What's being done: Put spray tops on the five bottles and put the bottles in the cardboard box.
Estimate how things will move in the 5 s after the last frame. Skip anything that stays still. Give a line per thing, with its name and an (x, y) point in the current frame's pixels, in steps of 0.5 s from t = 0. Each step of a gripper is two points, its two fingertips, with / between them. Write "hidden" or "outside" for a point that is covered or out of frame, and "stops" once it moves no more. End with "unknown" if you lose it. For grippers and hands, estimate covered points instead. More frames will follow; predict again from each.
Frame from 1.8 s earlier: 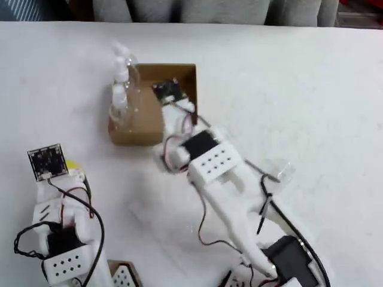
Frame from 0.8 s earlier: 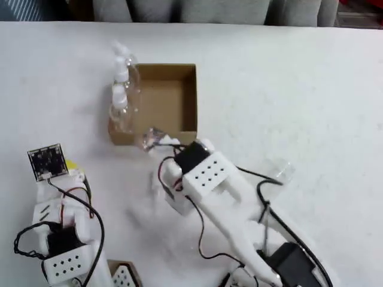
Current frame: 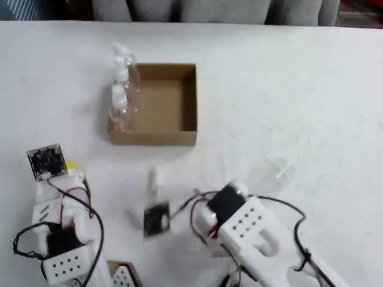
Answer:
white spray top: (157, 189) (157, 189) (157, 189) (158, 178) (163, 175) (166, 172) stops
clear plastic bottle: (257, 183) (257, 183) (257, 183) (260, 182) hidden (265, 186) stops
right gripper: (194, 233)/(203, 202) (179, 254)/(182, 223) (189, 234)/(192, 204) (202, 221)/(216, 192) (241, 206)/(265, 184) (291, 220)/(319, 217) (311, 226)/(341, 230) (318, 217)/(347, 217) (327, 205)/(352, 198) (321, 200)/(345, 190) (317, 202)/(341, 191)

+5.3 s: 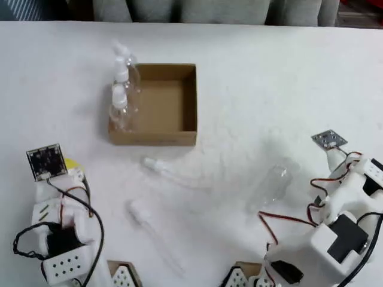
white spray top: (167, 171) (167, 171) (167, 171) (167, 171) (167, 171) (167, 171) (167, 171) (167, 171) (166, 173) hidden (154, 93)
clear plastic bottle: (273, 187) (275, 187) (282, 176) (282, 176) (282, 176) (281, 175) (281, 174) hidden hidden (286, 108) (211, 124)
clear plastic bottle: (265, 186) (265, 186) (261, 179) (261, 179) (261, 179) (259, 179) (258, 178) (260, 180) (267, 184) (267, 184) (271, 182)
left gripper: (60, 158)/(65, 157) (85, 155)/(90, 155) (124, 152)/(129, 153) (137, 152)/(148, 157) (149, 152)/(167, 161) (155, 155)/(169, 166) (159, 158)/(166, 172) (158, 161)/(162, 173) (157, 163)/(163, 175) (156, 149)/(168, 158) (143, 89)/(166, 94)
right gripper: (315, 204)/(339, 193) (299, 197)/(327, 195) (267, 184)/(298, 188) (267, 184)/(298, 188) (267, 184)/(298, 188) (267, 184)/(295, 187) (267, 183)/(292, 186) (285, 170)/(310, 172) (293, 154)/(321, 156) (270, 96)/(302, 97) (194, 118)/(223, 112)

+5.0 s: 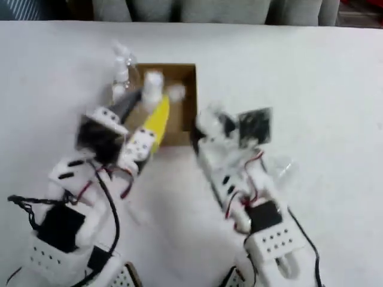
white spray top: (154, 93) (171, 63) (183, 46) (174, 76) (174, 90) (173, 112) (188, 127) (189, 138) (187, 141) (201, 137) (202, 135)
clear plastic bottle: (211, 124) (195, 142) (183, 155) (183, 155) (183, 155) (183, 155) (183, 155) (183, 155) (185, 154) (199, 149) (197, 145)
left gripper: (143, 89)/(166, 94) (159, 51)/(187, 58) (170, 27)/(202, 35) (161, 59)/(193, 67) (162, 73)/(192, 80) (162, 101)/(189, 108) (180, 121)/(205, 132) (183, 123)/(208, 140) (166, 120)/(192, 135) (150, 136)/(157, 140) (165, 153)/(169, 156)
right gripper: (194, 118)/(223, 112) (177, 138)/(205, 127) (163, 155)/(190, 138) (163, 155)/(190, 138) (163, 156)/(190, 138) (162, 156)/(188, 139) (163, 154)/(190, 138) (163, 154)/(190, 138) (166, 152)/(194, 137) (180, 142)/(210, 131) (179, 138)/(210, 128)

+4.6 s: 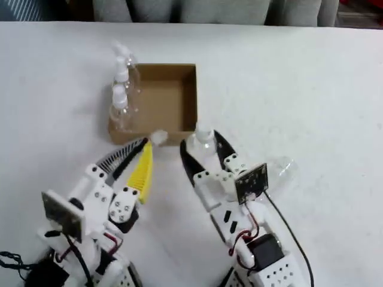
white spray top: (204, 136) (202, 135) (200, 134) (206, 142) (219, 117) (198, 94) (178, 71) (175, 67) (178, 65) stops
clear plastic bottle: (202, 148) (196, 144) (191, 141) (190, 142) (204, 120) (192, 100) (180, 80) (177, 77) (181, 79) stops
left gripper: (147, 139)/(150, 141) (170, 156)/(174, 160) (193, 174)/(198, 179) (184, 166)/(190, 172) (121, 148)/(127, 147) (99, 147)/(104, 146) (77, 145)/(81, 145) stops
right gripper: (183, 141)/(213, 130) (177, 138)/(209, 127) (172, 135)/(206, 124) (173, 134)/(198, 121) (187, 114)/(212, 100) (176, 93)/(200, 81) (165, 72)/(188, 63) (163, 71)/(185, 61) (167, 77)/(189, 68) stops

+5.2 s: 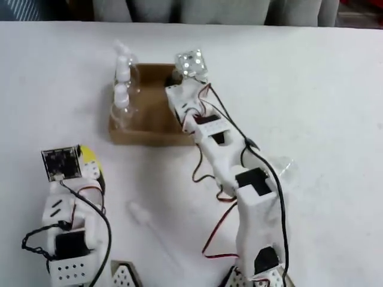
left gripper: (77, 145)/(81, 145) (77, 145)/(81, 145) (77, 145)/(81, 145) (77, 145)/(81, 145) (77, 145)/(81, 145) (77, 145)/(81, 145) (77, 145)/(81, 145) (77, 145)/(81, 145) (87, 148)/(91, 148) (97, 151)/(101, 151) (102, 152)/(106, 152)
right gripper: (168, 78)/(191, 69) (163, 84)/(194, 72) (162, 84)/(198, 74) (165, 85)/(205, 75) (168, 80)/(213, 68) (193, 108)/(239, 94) (258, 143)/(304, 142) (282, 193)/(323, 190) (291, 187)/(329, 183) (299, 181)/(336, 176) (288, 182)/(321, 173)

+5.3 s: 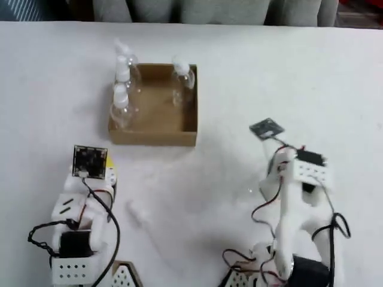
clear plastic bottle: (257, 178) (244, 176) (238, 173) (237, 177) (236, 180) (235, 183) (235, 183) (234, 181) (233, 171) hidden hidden
left gripper: (101, 152)/(105, 152) (101, 152)/(105, 152) (101, 152)/(105, 152) (101, 152)/(105, 152) (101, 152)/(105, 152) (101, 152)/(105, 152) (101, 152)/(105, 152) (101, 152)/(105, 152) (101, 152)/(105, 152) (103, 150)/(107, 150) (106, 146)/(110, 147)
right gripper: (263, 189)/(293, 173) (242, 192)/(270, 168) (235, 185)/(259, 160) (236, 191)/(252, 161) (238, 197)/(244, 162) (238, 199)/(239, 164) (238, 199)/(236, 167) (237, 195)/(234, 167) (236, 178)/(244, 156) (251, 158)/(274, 149) (257, 152)/(282, 148)

